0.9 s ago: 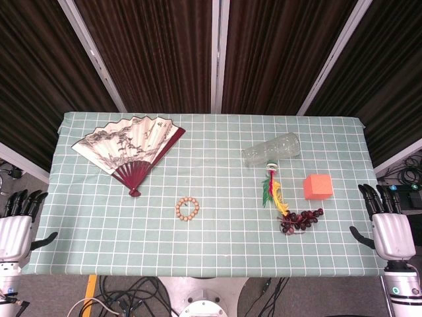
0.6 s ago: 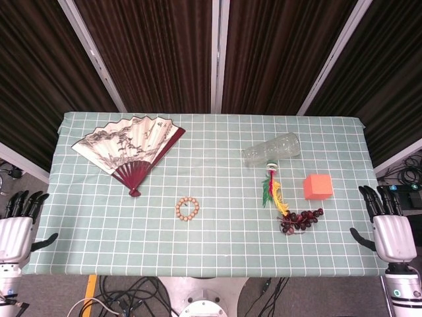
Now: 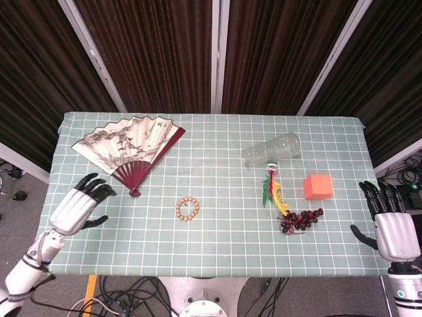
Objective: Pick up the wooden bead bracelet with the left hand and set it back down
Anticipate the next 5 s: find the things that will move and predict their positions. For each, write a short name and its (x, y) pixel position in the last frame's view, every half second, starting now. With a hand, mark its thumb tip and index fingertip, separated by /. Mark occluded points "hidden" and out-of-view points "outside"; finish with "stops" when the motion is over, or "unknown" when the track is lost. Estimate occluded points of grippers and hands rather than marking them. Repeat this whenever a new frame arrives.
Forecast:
wooden bead bracelet: (187, 209) (187, 209) (187, 209) (187, 209) (188, 208) (187, 208) (187, 208) (189, 204) (187, 196) (180, 193) (178, 188)
left robot hand: (107, 217)/(116, 194) (157, 219)/(171, 205) (173, 219)/(187, 207) (177, 218)/(189, 208) (181, 217)/(189, 211) (181, 217)/(188, 211) (184, 214)/(185, 209) (185, 205)/(184, 201) (187, 203)/(183, 197) (181, 202)/(183, 190) (175, 197)/(177, 188)
right robot hand: (351, 225)/(360, 183) (354, 227)/(365, 185) (355, 227)/(366, 185) (356, 227)/(368, 185) (357, 227)/(369, 185) (357, 227)/(370, 184) (358, 227)/(371, 184) (359, 227)/(373, 184) (360, 227)/(375, 184) (365, 222)/(381, 179) (363, 221)/(378, 178)

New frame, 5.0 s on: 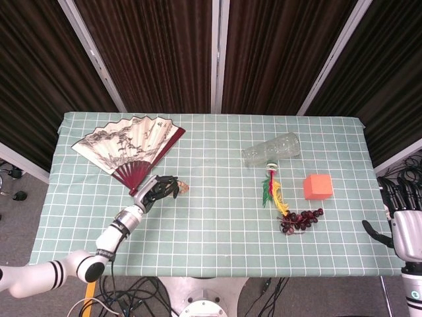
left robot hand: (175, 197)/(177, 188) (173, 198)/(175, 187) (173, 198)/(181, 186) (178, 199)/(185, 188) (181, 197)/(186, 187) (179, 197)/(186, 187) (178, 199)/(187, 189) (179, 199)/(187, 190) (181, 200)/(188, 191) (188, 196)/(191, 186) (186, 194)/(188, 184)

